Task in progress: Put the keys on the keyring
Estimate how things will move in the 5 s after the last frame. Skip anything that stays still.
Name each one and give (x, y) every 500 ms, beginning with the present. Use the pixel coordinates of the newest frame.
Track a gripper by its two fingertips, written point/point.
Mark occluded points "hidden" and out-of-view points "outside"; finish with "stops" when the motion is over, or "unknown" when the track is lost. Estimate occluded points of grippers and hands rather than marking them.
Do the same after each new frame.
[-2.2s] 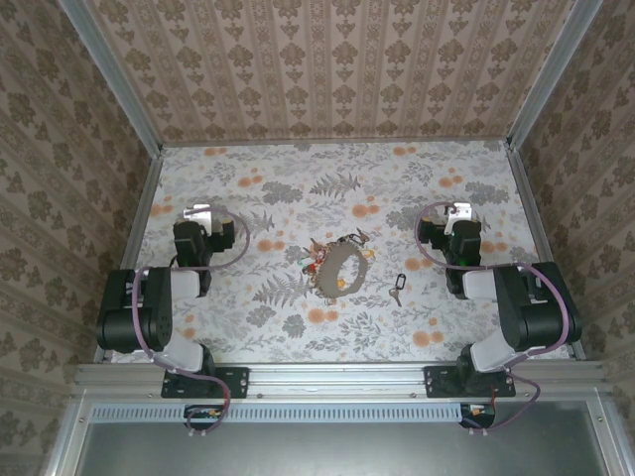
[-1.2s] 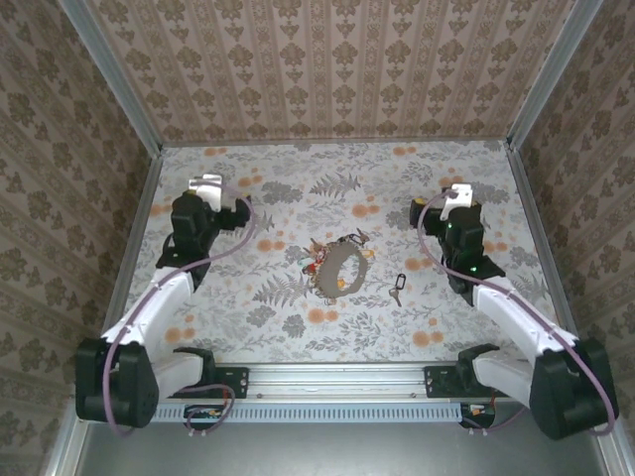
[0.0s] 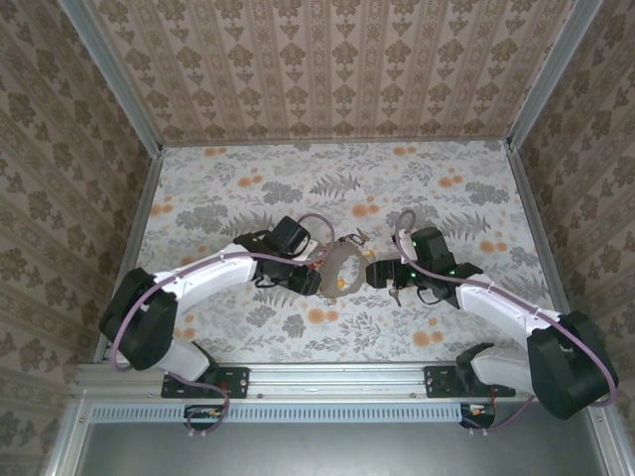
metal keyring plate with tagged keys: (338, 267) (338, 267) (341, 264) (341, 264) (341, 264) (341, 261) (335, 265) (328, 270) stops
robot's left gripper: (299, 280)/(314, 286) (307, 284)/(314, 288) (319, 284)/(327, 290) (317, 280)/(324, 286) (320, 282)/(323, 284) (320, 280)/(320, 280) (317, 247)/(318, 247) (324, 251)/(324, 251) stops
robot's right gripper: (368, 272)/(395, 269) (366, 267)/(393, 264) (367, 265)/(393, 262) (370, 263)/(397, 259) (370, 263)/(397, 259) (371, 261)/(397, 257) (363, 265)/(380, 251) (347, 253)/(359, 240) (329, 251)/(336, 241) (324, 266)/(330, 253) (339, 258)/(344, 247)

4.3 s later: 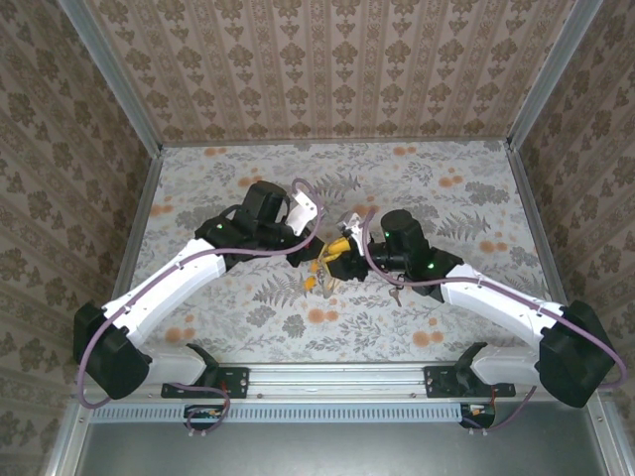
metal keyring plate with tagged keys: (322, 272) (328, 272) (329, 276) (330, 276) (331, 277) (332, 279) (334, 279) (334, 278) (332, 279) (333, 284) (333, 288)
robot's left gripper: (325, 246)/(325, 246) (327, 244)/(327, 244) (326, 249)/(326, 249) (327, 250)/(327, 250) (328, 252)/(328, 252) (329, 254)/(329, 254) (325, 253)/(327, 260) (314, 247)/(319, 259) (322, 254)/(324, 264) (325, 262)/(326, 267) (326, 266)/(327, 271)
robot's right gripper: (321, 262)/(328, 251) (340, 260)/(347, 247) (334, 258)/(337, 248) (328, 256)/(329, 253) (327, 258)/(327, 256) (328, 260)/(328, 260) (333, 264)/(333, 263) (332, 259)/(332, 258) (329, 263)/(329, 262) (330, 268)/(330, 267) (332, 272)/(332, 271)

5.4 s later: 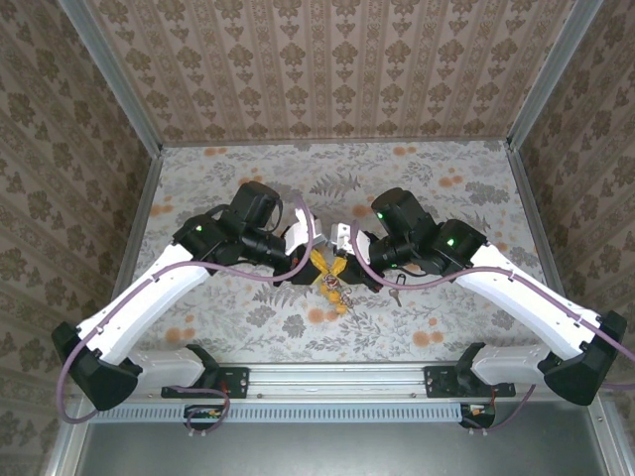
metal keyring plate with tagged keys: (333, 289) (334, 289) (333, 287) (334, 287) (333, 292) (306, 353) stops
robot's left gripper: (326, 270)/(327, 276) (327, 272)/(328, 279) (322, 269)/(323, 275) (325, 272)/(325, 273) (327, 271)/(327, 271) (326, 257)/(326, 258) (308, 271)/(315, 278) (300, 279)/(309, 283) (286, 268)/(295, 269) (285, 263)/(293, 263) (284, 259)/(291, 259)
robot's right gripper: (332, 274)/(332, 273) (332, 275)/(333, 274) (329, 270)/(329, 269) (328, 270)/(328, 269) (330, 279)/(330, 260) (347, 260)/(352, 245) (352, 274)/(368, 260) (347, 324)/(358, 314) (328, 337)/(335, 324) (332, 343)/(337, 331) (333, 335)/(335, 331)

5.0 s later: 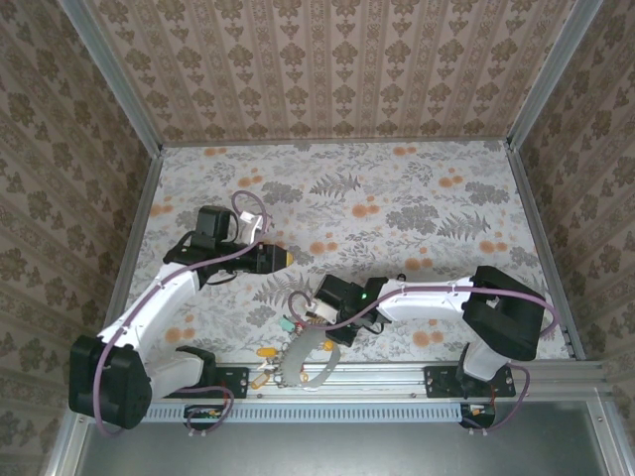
metal keyring plate with tagged keys: (306, 353) (311, 341) (314, 325) (316, 307) (317, 299) (317, 294) (316, 290) (316, 293) stops
robot's left gripper: (284, 259)/(291, 259) (283, 258)/(291, 259) (289, 258)/(295, 259) (297, 267)/(306, 271) (302, 277)/(326, 294) (314, 283)/(314, 283) (312, 282)/(312, 282) (312, 286)/(313, 286) stops
robot's right gripper: (333, 335)/(335, 331) (333, 326)/(334, 325) (320, 284)/(320, 283) (321, 268)/(322, 267) (325, 258)/(325, 258) (327, 257)/(327, 257) (331, 263)/(336, 258) (328, 271)/(332, 266) (325, 270)/(327, 266) (325, 263)/(326, 262) (326, 269)/(328, 266)

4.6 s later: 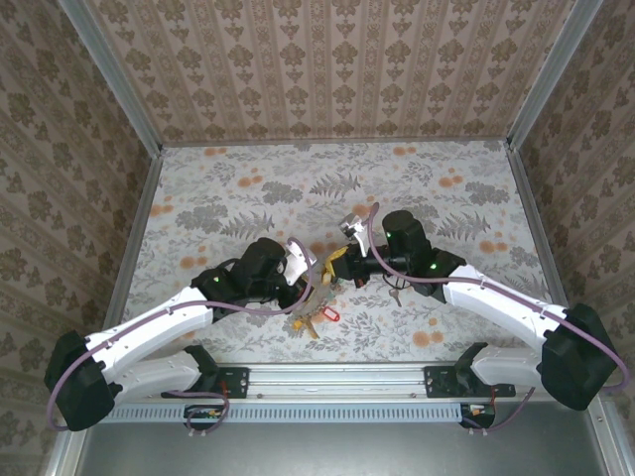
robot's right gripper: (326, 263)/(326, 262) (324, 271)/(326, 268) (326, 269)/(329, 263) (335, 266)/(342, 256) (332, 265)/(336, 259) (334, 264)/(336, 259) (334, 268)/(336, 263) (337, 264)/(339, 259) (337, 258)/(339, 255) stops

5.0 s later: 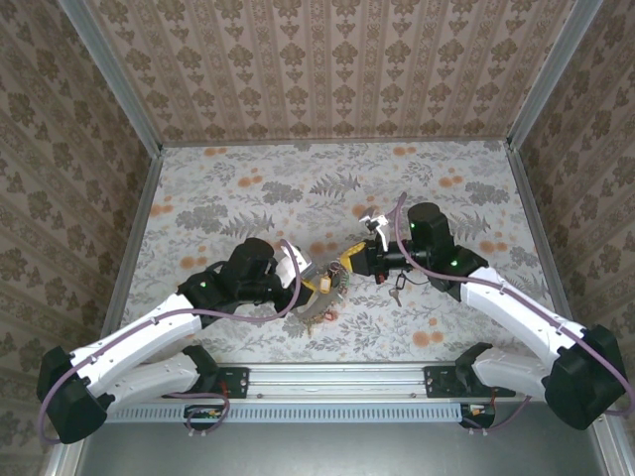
robot's right gripper: (341, 260)/(341, 260) (342, 260)/(342, 259) (334, 268)/(334, 268) (339, 267)/(341, 261) (332, 272)/(336, 261) (326, 272)/(332, 257) (323, 269)/(330, 254) (324, 263)/(329, 254) (321, 265)/(329, 249) (323, 259)/(328, 250) (325, 255)/(329, 249)

